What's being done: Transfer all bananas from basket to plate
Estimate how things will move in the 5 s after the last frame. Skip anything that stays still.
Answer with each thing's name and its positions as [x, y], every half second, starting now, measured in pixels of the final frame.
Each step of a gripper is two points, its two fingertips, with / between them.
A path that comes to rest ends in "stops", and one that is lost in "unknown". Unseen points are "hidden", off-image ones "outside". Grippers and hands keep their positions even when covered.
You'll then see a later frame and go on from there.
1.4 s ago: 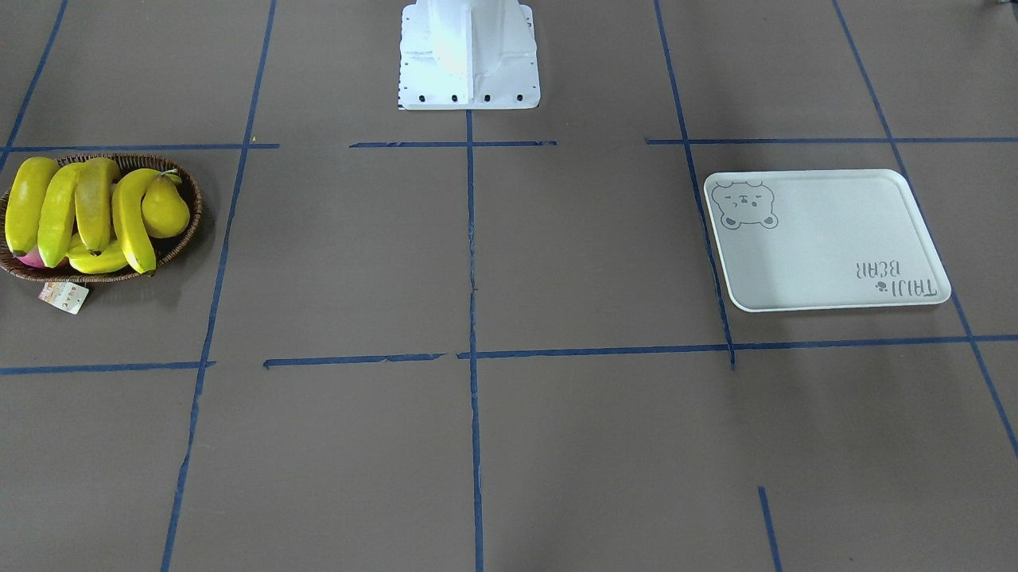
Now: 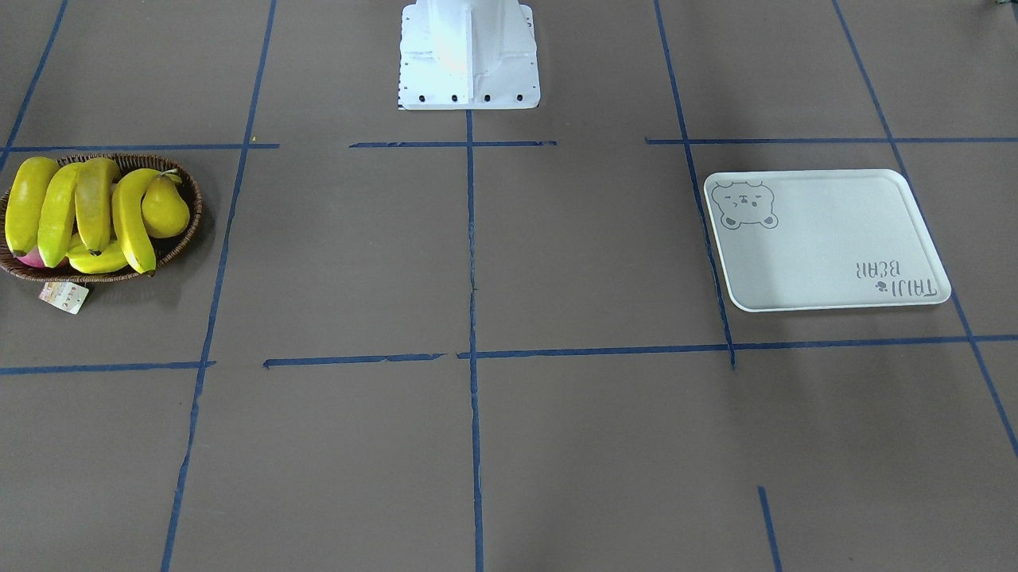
robot's right gripper: outside outside outside outside outside outside outside outside outside outside [9, 156]/outside

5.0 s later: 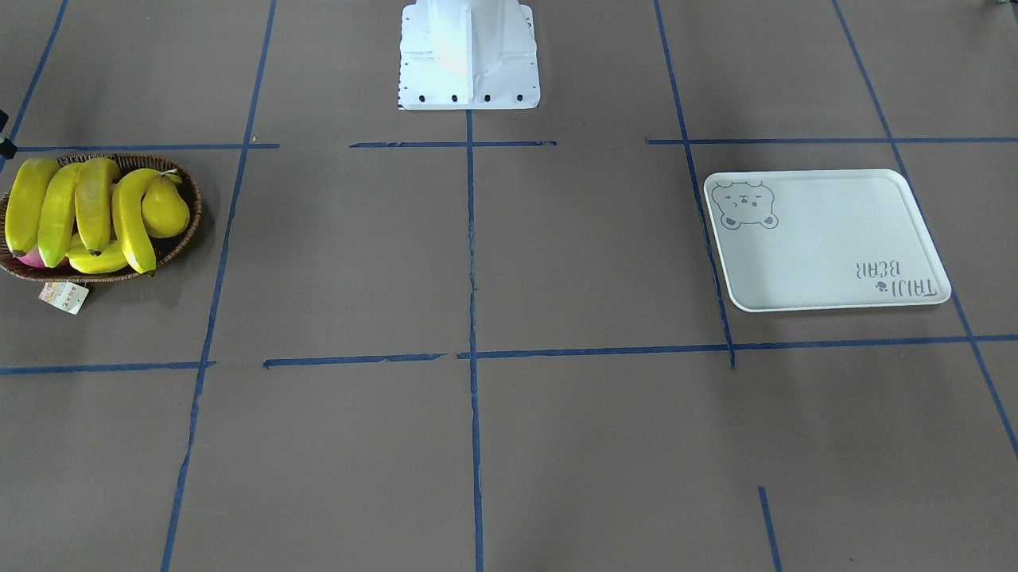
yellow banana: [27, 202] [27, 202] [27, 202] [27, 202] [27, 202] [27, 202] [26, 204] [24, 206] [21, 208] [13, 187] [4, 163]
robot's right gripper: [13, 156]/outside [44, 161]/outside [46, 168]/outside [53, 170]/outside [51, 173]/[0, 177] [51, 175]/[3, 179] [53, 178]/[8, 182] [52, 181]/[11, 184] [46, 183]/[20, 185] [27, 180]/outside outside

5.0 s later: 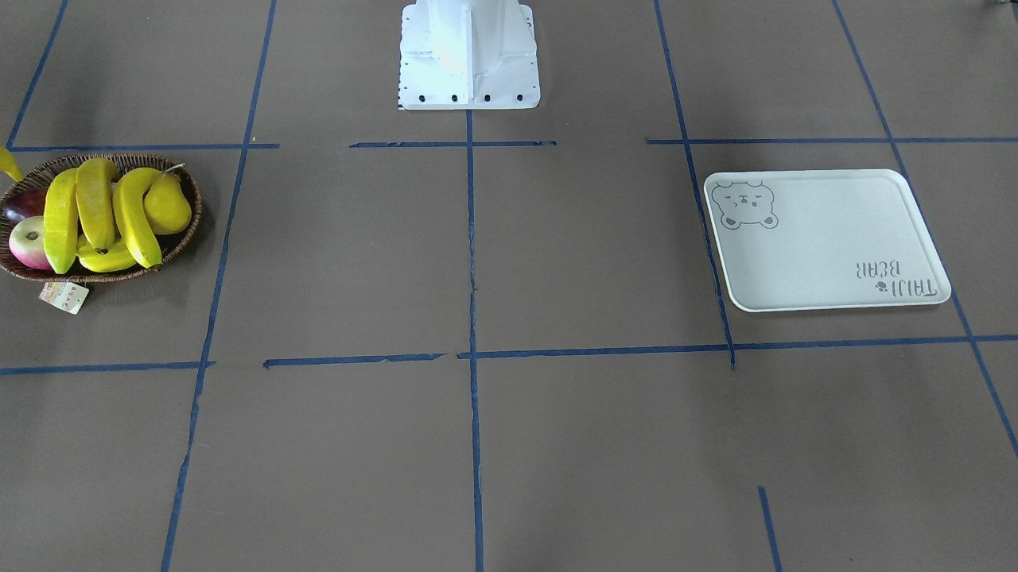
yellow banana: [3, 161] [71, 175] [138, 189] [237, 179] [345, 162] [432, 147] [448, 138] [460, 128] [464, 125] [466, 123] [473, 126]
robot's left gripper: outside outside outside/[963, 209] [871, 238]/[827, 233] [701, 224]/[659, 217] [565, 181]/[528, 164] [510, 150]/[470, 128] [490, 148]/[448, 127] [478, 140]/[435, 119] [469, 139]/[437, 124] [462, 140]/[444, 131]
robot's right gripper: outside [7, 154]/outside [149, 159]/[122, 168] [263, 158]/[238, 167] [391, 137]/[370, 150] [453, 114]/[432, 130] [466, 105]/[445, 120] [478, 89]/[458, 106] [487, 83]/[466, 100] stops

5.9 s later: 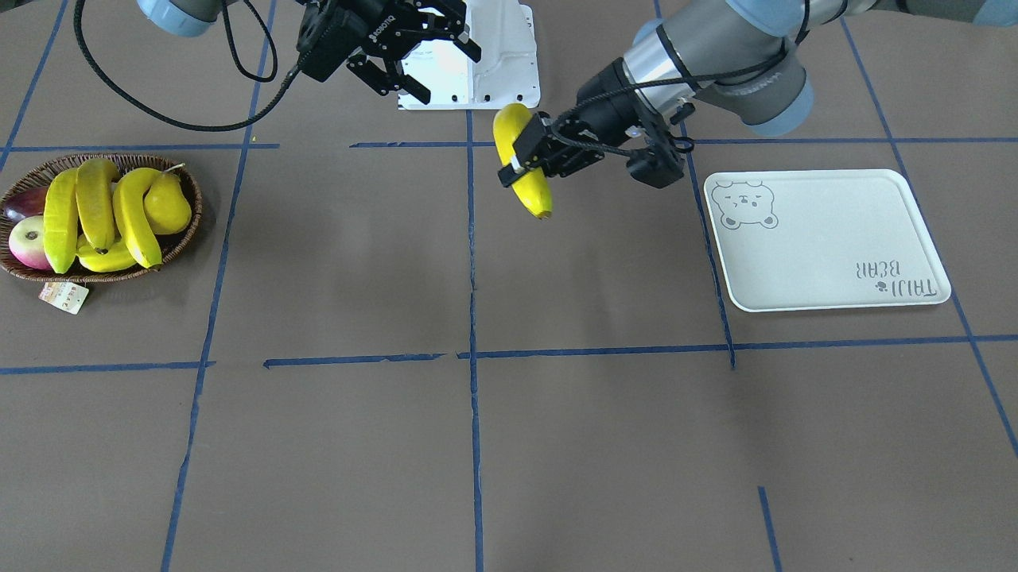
yellow banana: [523, 159] [682, 220] [813, 221] [862, 224] [885, 229] [889, 236] [893, 242] stops
robot's left gripper: [517, 184]/[501, 180] [683, 249]/[669, 251] [831, 246]/[815, 250] [867, 242]/[852, 248] [892, 250]/[876, 256] [915, 247]/[886, 256] [939, 231]/[899, 242] [929, 219]/[888, 230] [887, 225]/[845, 234] [842, 223]/[801, 232] [837, 223]/[795, 232]
robot's right gripper: [479, 59]/[432, 99] [419, 96]/[370, 128] [364, 146]/[313, 167] [353, 159]/[299, 177] [351, 161]/[297, 179] [344, 162]/[290, 180] [281, 183]/[219, 196] [164, 177]/[97, 190] [110, 177]/[44, 188] [105, 179]/[46, 188] [123, 172]/[71, 181]

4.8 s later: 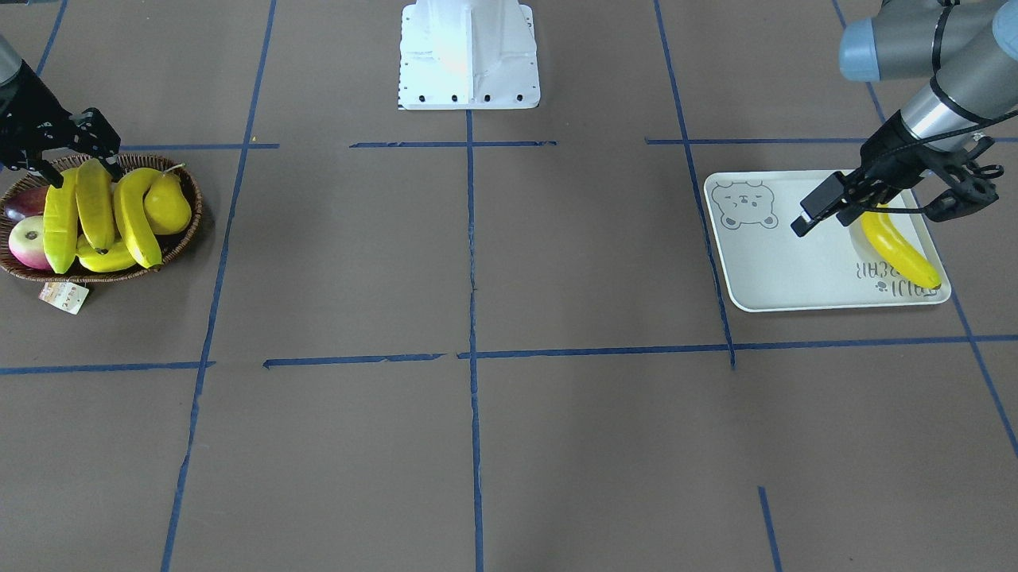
darker yellow banana: [94, 202] [94, 202] [94, 202] [94, 202] [86, 196] [63, 181] [55, 168] [156, 174] [257, 166] [357, 140] [458, 113]
robot's left gripper: [838, 223]/[796, 232] [837, 223]/[795, 232] [837, 223]/[795, 232] [838, 223]/[796, 233] [838, 223]/[796, 232] [837, 223]/[795, 232] [835, 222]/[794, 232] [783, 223]/[741, 231] [677, 208]/[639, 212] [590, 182]/[549, 175] [531, 163]/[488, 151]
robot's right gripper: [117, 176]/[64, 185] [121, 170]/[71, 179] [115, 173]/[75, 180] [112, 177]/[74, 183] [107, 180]/[77, 185] [89, 178]/[62, 183] [62, 141]/[39, 150] [132, 145]/[112, 158] [301, 147]/[280, 159] [423, 113]/[403, 127] [476, 84]/[455, 99]

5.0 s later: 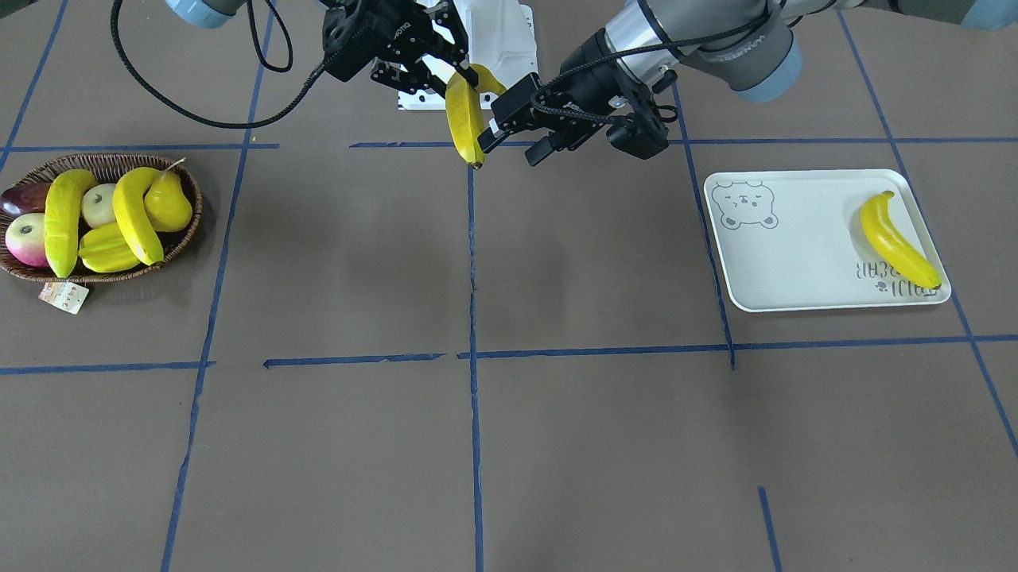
darker yellow banana: [466, 111] [469, 113] [472, 115] [491, 127] [516, 143] [578, 164] [747, 199] [811, 203] [821, 214] [831, 225] [841, 236]
robot's left gripper: [528, 161]/[484, 148] [499, 139]/[455, 124] [491, 133]/[448, 118] [474, 133]/[457, 127] [479, 138]/[463, 132] [567, 194]/[551, 193] [755, 223]/[739, 226] [816, 228]/[800, 233] [835, 239]/[819, 245] [848, 246]/[832, 252] [867, 240]/[823, 250]
robot's right gripper: [477, 83]/[457, 99] [483, 81]/[462, 96] [483, 80]/[463, 95] [485, 77]/[463, 94] [491, 57]/[443, 96] [473, 74]/[424, 110] [423, 112]/[373, 142] [395, 135]/[344, 160] [392, 139]/[341, 163] [391, 141]/[340, 165] [382, 148]/[330, 170]

